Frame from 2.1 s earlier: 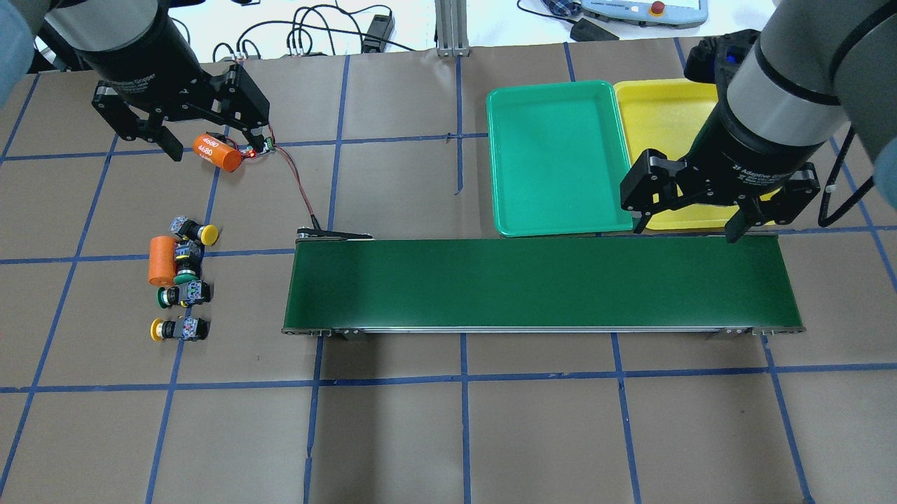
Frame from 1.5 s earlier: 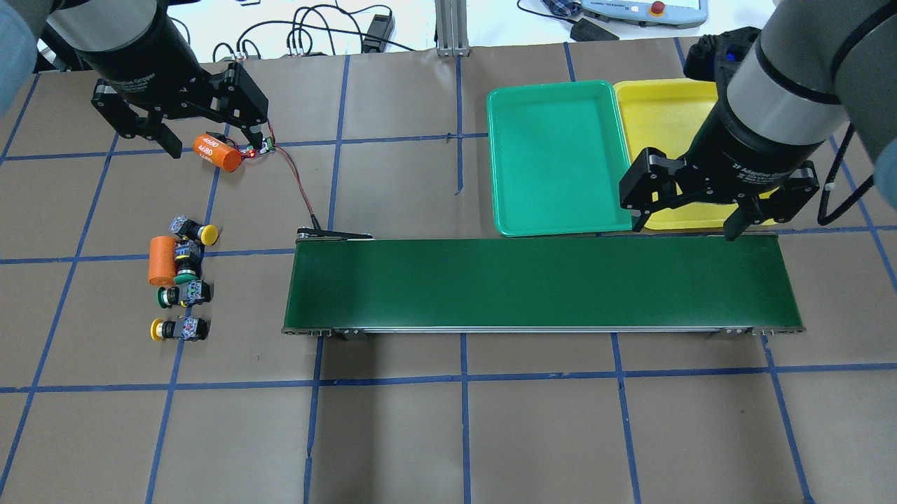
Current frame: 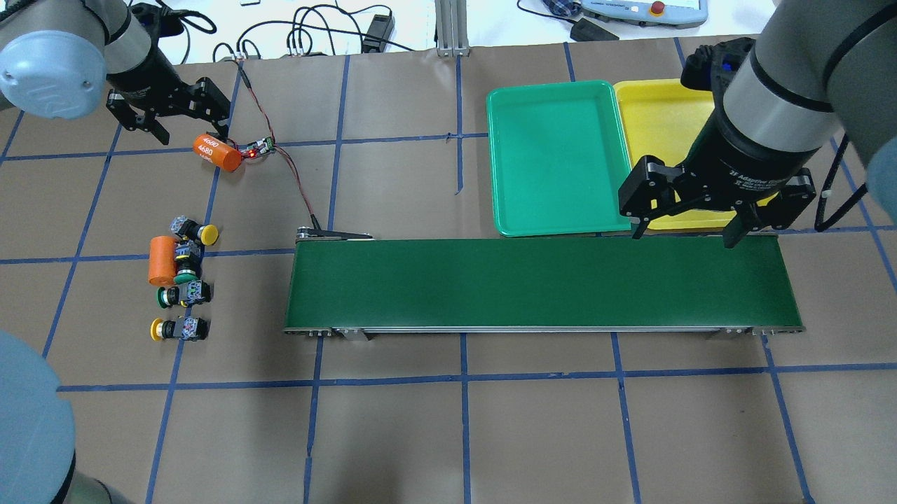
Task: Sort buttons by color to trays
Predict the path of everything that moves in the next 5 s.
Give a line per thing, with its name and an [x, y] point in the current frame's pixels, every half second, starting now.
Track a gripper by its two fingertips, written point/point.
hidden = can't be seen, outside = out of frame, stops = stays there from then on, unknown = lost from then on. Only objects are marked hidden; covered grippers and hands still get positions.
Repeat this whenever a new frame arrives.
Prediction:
orange cylinder marked 4680: [217, 151] [217, 151] [217, 151] [215, 154] [212, 156] [213, 159] [233, 174] [270, 218] [306, 259] [325, 266] [334, 268]
robot's left gripper: [162, 149]/[213, 141] [177, 167]/[222, 150] [199, 157]/[240, 138] [197, 165]/[237, 147] [199, 165]/[229, 152] [205, 163]/[227, 154] [222, 184]/[246, 169] [262, 248]/[283, 227] [299, 275]/[312, 251] [315, 282]/[325, 258] [317, 289]/[334, 251]
robot's right gripper: [637, 231]/[721, 239] [637, 231]/[721, 240] [638, 231]/[722, 240] [638, 229]/[722, 237] [637, 226]/[720, 235] [636, 216]/[719, 224] [635, 211]/[718, 219] [636, 212]/[720, 220] [636, 214]/[720, 222] [633, 223]/[716, 232] [637, 235]/[721, 243]

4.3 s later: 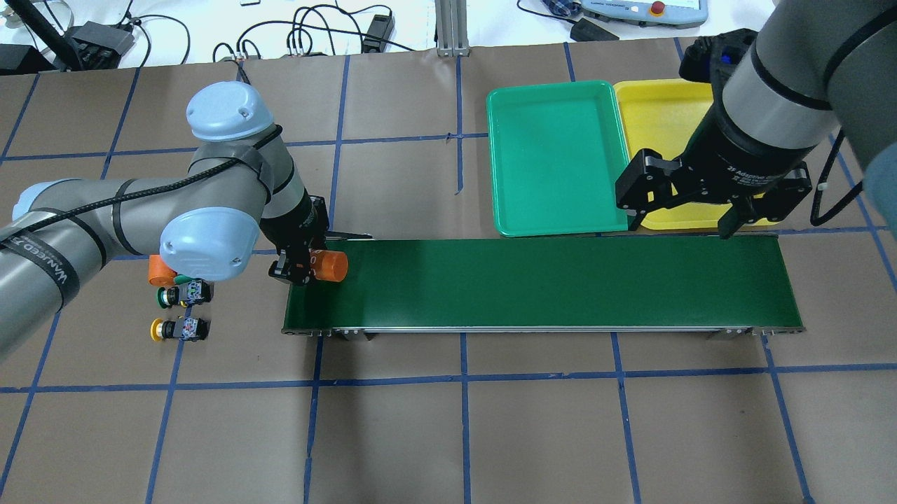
orange cylinder marked 4680: [322, 265] [331, 267] [339, 270] [350, 272] [362, 272] [374, 272] [386, 272] [397, 272] [406, 272] [417, 272] [432, 272]
plain orange cylinder: [163, 260] [163, 260] [163, 260] [163, 260] [163, 260] [163, 260] [163, 260] [155, 263] [147, 265] [151, 257] [216, 254]
robot's left gripper: [312, 281]/[322, 257] [319, 285]/[330, 259] [310, 283]/[336, 238] [241, 261]/[282, 222] [133, 259]/[182, 229] [120, 264]/[168, 250] [126, 261]/[170, 255] [132, 263]/[173, 258] [143, 264]/[166, 261] [133, 257]/[158, 249] [196, 257]/[221, 239]
robot's right gripper: [634, 222]/[717, 230] [636, 232]/[719, 240] [636, 237]/[720, 245] [633, 247]/[714, 255] [627, 245]/[706, 253] [628, 232]/[707, 240] stops

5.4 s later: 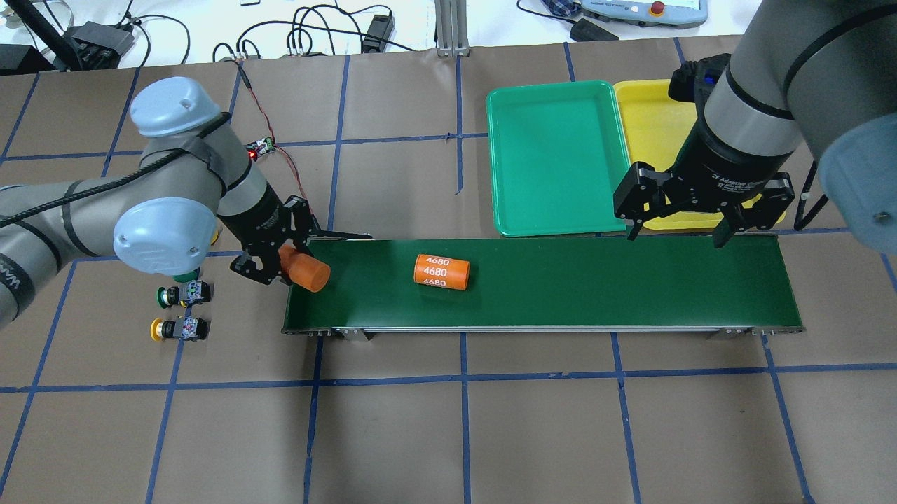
orange cylinder marked 4680: [442, 272] [453, 272] [463, 272] [473, 272] [485, 272] [501, 272] [515, 272] [524, 272] [536, 272] [551, 272] [559, 272]
plain orange cylinder: [304, 269] [346, 277] [352, 281] [365, 268] [376, 271] [390, 275] [403, 273] [412, 273] [424, 273] [439, 273] [447, 273]
yellow push button: [195, 231] hidden hidden hidden [195, 231] [195, 231] [195, 231] [195, 231] [189, 231] [193, 207] [228, 215]
robot's left gripper: [288, 280]/[306, 258] [336, 291]/[348, 267] [329, 296]/[345, 264] [264, 272]/[303, 232] [162, 244]/[210, 211] [149, 198]/[196, 177] [163, 218]/[206, 199] [169, 238]/[207, 220] [182, 239]/[202, 229] [182, 214]/[202, 201] [251, 250]/[269, 232]

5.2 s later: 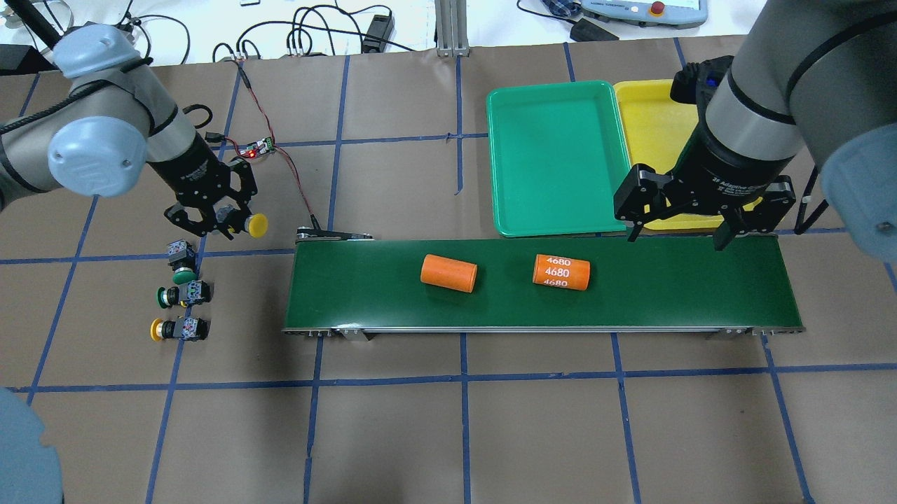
orange cylinder marked 4680: [561, 272] [577, 272] [594, 272] [607, 272] [619, 272] [629, 272] [642, 272] [658, 272] [673, 272] [685, 272] [699, 271]
plain orange cylinder: [448, 273] [464, 273] [481, 273] [493, 274] [504, 277] [514, 277] [527, 277] [543, 277] [558, 277] [570, 277] [583, 277]
yellow push button: [241, 221] [329, 262] [349, 273] [360, 274] [372, 274] [383, 274] [393, 274] [409, 274] [423, 274] [434, 274] [447, 274]
green push button: [182, 262] [182, 262] [182, 262] [182, 262] [182, 262] [182, 262] [182, 260] [181, 249] [221, 236] [296, 247] [338, 258]
robot's left gripper: [277, 265]/[294, 246] [332, 286]/[344, 265] [331, 282]/[345, 254] [260, 261]/[293, 218] [164, 250]/[208, 217] [155, 251]/[201, 232] [153, 266]/[194, 258] [165, 257]/[185, 253] [213, 243]/[233, 231] [306, 262]/[319, 244] [334, 279]/[345, 260]
robot's right gripper: [633, 233]/[712, 241] [634, 232]/[713, 241] [637, 230]/[717, 240] [643, 224]/[723, 242] [652, 225]/[733, 245] [654, 224]/[735, 246] [655, 220]/[734, 250] [653, 214]/[726, 254] [647, 206]/[706, 254] [627, 211]/[679, 262] [608, 221]/[650, 275]

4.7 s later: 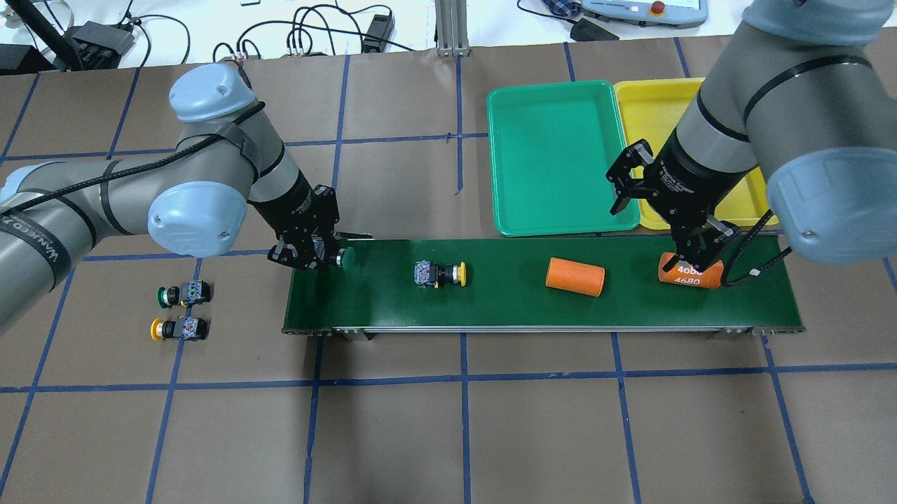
orange cylinder marked 4680: [691, 272] [707, 271] [722, 270] [734, 270] [746, 270] [760, 270] [772, 270] [781, 270] hidden [847, 305] [848, 305]
plain orange cylinder: [576, 277] [590, 277] [604, 277] [615, 277] [629, 277] [646, 277] [660, 277] [673, 277] [686, 277] [698, 276] [708, 276]
yellow push button: [440, 274] [454, 274] [468, 274] [479, 274] [493, 274] [509, 274] [521, 274] [533, 271] [549, 254] [591, 220] [635, 195]
green push button: [331, 253] [345, 263] [359, 272] [371, 277] [384, 277] [399, 277] [412, 277] [425, 277] [437, 277] [449, 277] [457, 277]
green push button: [184, 294] [184, 294] [184, 294] [184, 294] [184, 294] [184, 294] [184, 294] [179, 292] [175, 284] [201, 269] [259, 261]
robot's left gripper: [328, 271]/[339, 252] [328, 285]/[346, 253] [277, 265]/[314, 224] [191, 257]/[242, 233] [176, 261]/[223, 265] [177, 277]/[213, 296] [177, 283]/[210, 305] [177, 274]/[207, 298] [186, 273]/[200, 285] [214, 254]/[228, 267] [301, 248]/[311, 267]
robot's right gripper: [615, 215]/[661, 268] [597, 224]/[636, 277] [564, 226]/[596, 277] [541, 223]/[569, 272] [527, 235]/[549, 284] [522, 239]/[540, 288] [518, 243]/[534, 291] [518, 252]/[531, 290] [527, 252]/[535, 274] [571, 213]/[582, 235] [636, 180]/[650, 200]

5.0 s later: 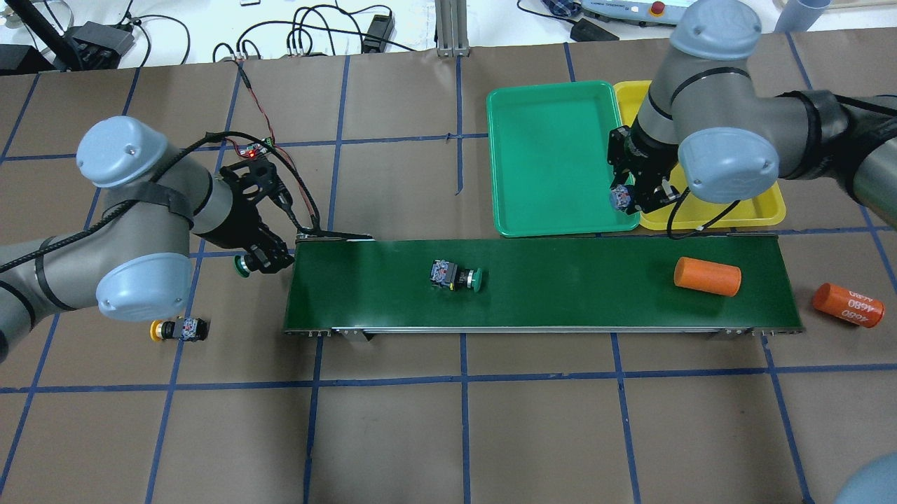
plain orange cylinder: [708, 276] [724, 276] [739, 275] [752, 274] [763, 274] [772, 274] [792, 284] [811, 309] [814, 341] [807, 346] hidden
yellow push button: [636, 195] [658, 196] [673, 197] [673, 197] hidden hidden hidden hidden hidden hidden [673, 197]
green push button: [457, 277] [471, 276] [485, 276] [498, 276] [509, 276] [517, 276] [535, 275] [548, 271] [554, 250] [558, 219] [560, 186]
green push button: [261, 260] [303, 277] [335, 288] [348, 287] [357, 287] [366, 287] [383, 287] [399, 287] [411, 287] [424, 287] [437, 287]
yellow push button: [179, 329] [179, 332] [178, 333] [179, 331] [179, 329] [179, 329] [179, 329] [179, 329] [178, 327] [191, 311] [232, 278]
robot's left gripper: [302, 248]/[312, 267] [336, 269]/[343, 290] [336, 262]/[349, 302] [294, 239]/[310, 287] [207, 244]/[226, 287] [187, 277]/[194, 323] [186, 300]/[191, 346] [190, 304]/[197, 349] [193, 312]/[197, 346] [193, 310]/[194, 331] [239, 269]/[238, 291]
robot's right gripper: [637, 180]/[651, 199] [663, 173]/[678, 191] [661, 162]/[690, 199] [621, 171]/[650, 212] [573, 190]/[596, 235] [541, 210]/[558, 257] [533, 227]/[547, 274] [539, 242]/[553, 286] [545, 250]/[553, 272] [559, 197]/[568, 219] [556, 166]/[565, 186]

